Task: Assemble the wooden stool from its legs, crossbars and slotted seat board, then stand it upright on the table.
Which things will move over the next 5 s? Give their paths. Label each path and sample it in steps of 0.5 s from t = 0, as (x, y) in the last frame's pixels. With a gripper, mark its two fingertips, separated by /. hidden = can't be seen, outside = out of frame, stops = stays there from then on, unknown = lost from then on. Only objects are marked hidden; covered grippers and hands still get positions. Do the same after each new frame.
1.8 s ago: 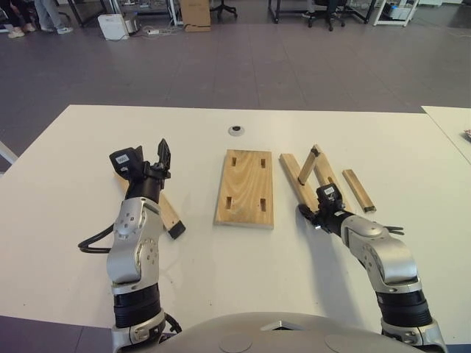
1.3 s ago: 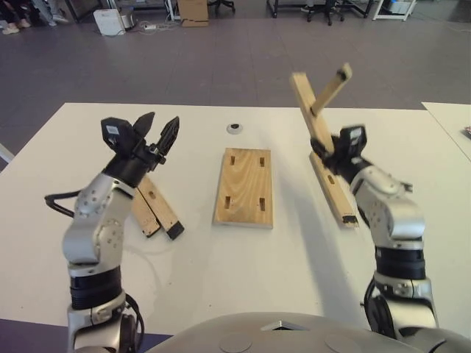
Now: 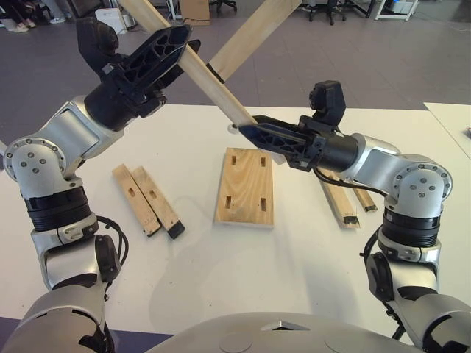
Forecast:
plain wooden stool leg: (200, 75) (197, 79) (162, 79) (184, 132) (201, 165) (206, 167) (208, 169) (211, 176) (212, 189) stops
pale wooden crossbar: (257, 33) (252, 42) (197, 56) (224, 122) (243, 165) (247, 171) (249, 174) (252, 181) (255, 189) stops
left gripper: (200, 40)/(191, 26) (199, 35)/(192, 26) (156, 49)/(169, 53) (189, 106)/(194, 119) (213, 143)/(213, 162) (220, 147)/(219, 166) (223, 150)/(221, 169) (226, 160)/(225, 179) (218, 187)/(221, 208) (197, 191)/(205, 205) (173, 189)/(186, 193)
right gripper: (238, 128)/(252, 116) (238, 132)/(252, 121) (261, 112)/(269, 108) (281, 103)/(289, 102) (293, 96)/(300, 97) (292, 95)/(299, 96) (290, 95)/(297, 96) (289, 95)/(295, 96) (289, 94)/(296, 95) (288, 96)/(295, 98) (287, 100)/(294, 101)

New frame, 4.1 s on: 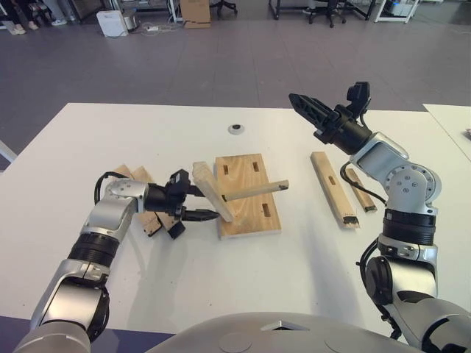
wooden leg with black tip: (158, 202) (159, 201) (161, 199) (163, 198) (165, 197) (165, 197) (167, 126) (211, 37) (263, 64) (276, 67) (325, 92)
wooden leg with black-edged tip: (136, 200) (136, 200) (136, 200) (136, 200) (135, 200) (131, 203) (127, 205) stops
left gripper: (216, 193)/(220, 215) (192, 191)/(201, 203) (168, 188)/(183, 191) (144, 185)/(164, 179) (150, 189)/(172, 182) (153, 197)/(174, 192) (157, 140)/(176, 139) (185, 63)/(207, 71) (221, 95)/(238, 114) (208, 86)/(225, 101) (147, 70)/(173, 74)
right gripper: (289, 93)/(296, 95) (288, 97)/(295, 98) (287, 101)/(294, 102) (286, 104)/(293, 105) (286, 109)/(293, 110) (286, 112)/(293, 112) (290, 79)/(298, 74) (305, 20)/(300, 11) (302, 0)/(281, 0) (302, 11)/(295, 9) (328, 65)/(336, 56)

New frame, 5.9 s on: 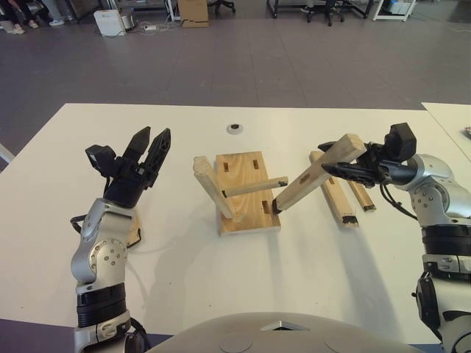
slotted wooden seat board: (248, 193) (248, 193) (248, 193) (247, 194) (245, 195) (243, 194) (247, 195) (246, 190) (244, 185) (241, 179) (241, 178)
plain wooden stool leg: (214, 187) (214, 187) (214, 187) (213, 189) (213, 191) (211, 191) (212, 192) (217, 187) (223, 180) (230, 174) (231, 173)
pale wooden crossbar: (256, 187) (256, 187) (256, 187) (255, 188) (254, 188) (251, 188) (254, 191) (256, 184) (258, 175) (260, 167) (261, 165)
wooden leg with black tip: (318, 174) (310, 176) (302, 175) (297, 177) (293, 177) (290, 178) (295, 182) (295, 173) (293, 161) (291, 149) (291, 146)
left gripper: (150, 126)/(169, 128) (153, 126)/(172, 128) (157, 130)/(176, 131) (173, 136)/(192, 137) (180, 142)/(200, 141) (177, 145)/(198, 143) (183, 149)/(204, 147) (185, 149)/(206, 147) (186, 148)/(206, 147) (187, 147)/(207, 146) (189, 147)/(211, 146)
right gripper: (322, 165)/(318, 146) (314, 167)/(309, 148) (305, 169)/(299, 150) (298, 174)/(292, 154) (293, 174)/(286, 156) (289, 177)/(283, 158) (287, 200)/(283, 174) (277, 189)/(277, 161) (266, 168)/(270, 140) (255, 148)/(263, 118) (264, 77)/(295, 39)

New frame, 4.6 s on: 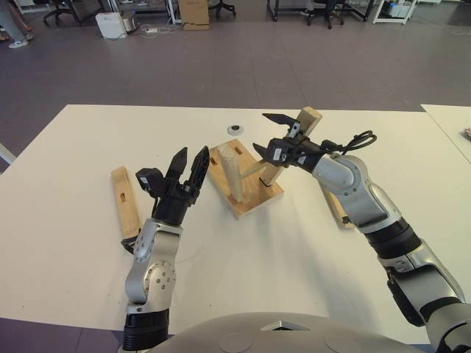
slotted wooden seat board: (241, 178) (241, 178) (241, 178) (237, 180) (234, 182) (232, 184) (233, 189) (235, 195) (234, 197) (233, 197) (234, 193)
plain wooden stool leg: (231, 173) (231, 173) (231, 173) (221, 173) (211, 174) (204, 176) (211, 183) (219, 191) (219, 194) (223, 195) (221, 191)
pale wooden crossbar: (261, 165) (261, 165) (261, 165) (252, 168) (244, 171) (238, 174) (244, 178) (250, 182) stops
wooden leg with black tip: (291, 146) (291, 146) (291, 146) (284, 150) (278, 154) (273, 158) (277, 160) (282, 161) stops
left gripper: (187, 147)/(207, 146) (190, 146)/(212, 146) (181, 146)/(218, 156) (162, 141)/(202, 147) (142, 136)/(186, 138) (131, 133)/(177, 134) (152, 142)/(191, 147) (174, 150)/(205, 160) (163, 71)/(199, 73) (200, 103)/(231, 106) (164, 69)/(177, 67)
right gripper: (252, 143)/(262, 114) (266, 60)/(303, 21) (302, 124)/(324, 93) (294, 132)/(315, 101) (286, 140)/(305, 109) (280, 146)/(298, 116) (279, 143)/(300, 115) (279, 139)/(302, 113) (307, 67)/(342, 47) (284, 76)/(315, 64) (280, 62)/(307, 55)

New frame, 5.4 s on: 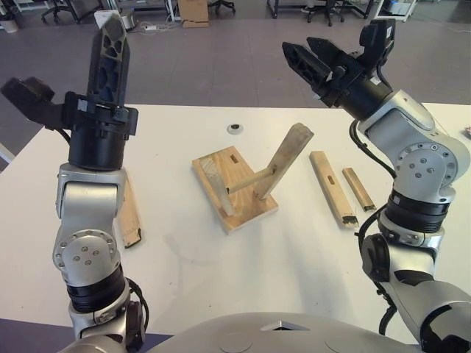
slotted wooden seat board: (234, 189) (255, 185) (270, 182) (271, 182) (265, 191) (261, 203) (260, 205) (263, 205) (263, 203) stops
plain wooden stool leg: (217, 186) (302, 176) (326, 165) (329, 164) (326, 162) (323, 160) (321, 160) (307, 143) (295, 135) (288, 132) (288, 132)
pale wooden crossbar: (251, 180) (299, 154) (312, 148) (312, 148) (303, 149) (294, 151) (290, 152) (276, 144) (265, 141) (259, 140) (259, 140)
wooden leg with black tip: (283, 161) (303, 134) (309, 125) (308, 124) (290, 126) (273, 130) (268, 131) (247, 133) (235, 135) (229, 136) (229, 136)
tan wooden crossbar: (359, 190) (359, 190) (359, 190) (359, 190) hidden (359, 190) (359, 190) (359, 190) (359, 190) (361, 179) (366, 152)
left gripper: (118, 22)/(114, 14) (121, 74)/(136, 63) (166, 132)/(185, 140) (190, 153)/(209, 168) (206, 180)/(220, 201) (197, 175)/(210, 198) (200, 178)/(213, 199) (216, 199)/(227, 222) (188, 186)/(207, 200) (158, 155)/(182, 157) (141, 109)/(166, 103)
right gripper: (283, 42)/(307, 38) (319, 103)/(345, 93) (335, 113)/(364, 102) (316, 149)/(333, 136) (298, 162)/(312, 143) (313, 149)/(328, 128) (308, 199)/(316, 174) (295, 194)/(306, 172) (322, 181)/(340, 171) (349, 169)/(369, 167) (359, 154)/(375, 153)

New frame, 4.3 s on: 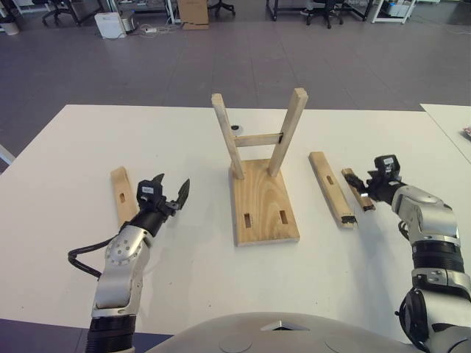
tan wooden crossbar: (359, 190) (364, 163) (350, 125) (259, 45) (238, 31) (235, 36) (96, 71) (94, 185) (102, 179) (103, 179) (111, 183)
left gripper: (164, 174)/(189, 179) (148, 127)/(172, 124) (147, 78)/(171, 69) (208, 13)/(234, 12) (210, 0)/(233, 0) (210, 0)/(228, 0) (62, 42)/(71, 38) (68, 172)/(73, 165) (80, 163)/(85, 157) (84, 161)/(89, 155) (99, 164)/(104, 159)
right gripper: (345, 175)/(367, 172) (355, 160)/(373, 158) (346, 134)/(360, 131) (261, 65)/(277, 50) (242, 57)/(258, 40) (244, 71)/(259, 55) (395, 15)/(411, 12) (445, 22)/(461, 34) (426, 27)/(442, 38) (408, 29)/(425, 40) (397, 37)/(413, 46)

